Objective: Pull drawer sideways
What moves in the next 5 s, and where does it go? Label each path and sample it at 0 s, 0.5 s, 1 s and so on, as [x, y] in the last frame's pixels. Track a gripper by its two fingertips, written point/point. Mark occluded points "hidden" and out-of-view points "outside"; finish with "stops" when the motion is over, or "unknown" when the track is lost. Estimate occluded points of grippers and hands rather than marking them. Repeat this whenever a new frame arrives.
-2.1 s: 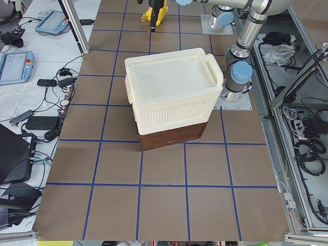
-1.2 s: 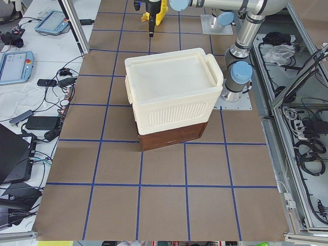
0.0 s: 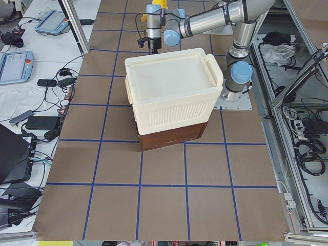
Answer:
black robot gripper: [155, 69]/[155, 63] [155, 77]/[155, 71] [155, 84]/[154, 78] [154, 87]/[153, 81] [153, 90]/[153, 83] [153, 90]/[152, 85] stops

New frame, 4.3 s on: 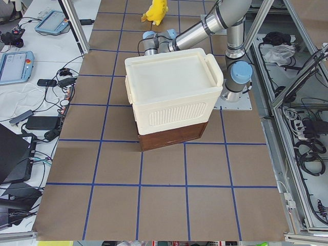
black robot gripper: [153, 88]/[152, 86] [153, 88]/[152, 86] [153, 88]/[153, 86] [153, 88]/[153, 86] [153, 88]/[153, 86] [153, 87]/[153, 85] [154, 84]/[153, 82] [154, 80]/[154, 78] stops

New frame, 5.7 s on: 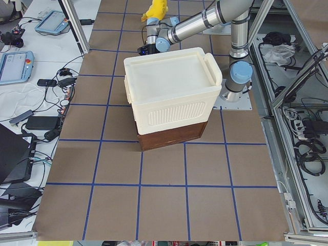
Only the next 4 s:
black robot gripper: [154, 76]/[153, 74] [154, 77]/[153, 73] [154, 77]/[153, 72] [153, 67]/[153, 62] [154, 56]/[155, 51] [156, 45]/[156, 41] [157, 36]/[158, 32] [155, 37]/[156, 33] [154, 37]/[154, 33]

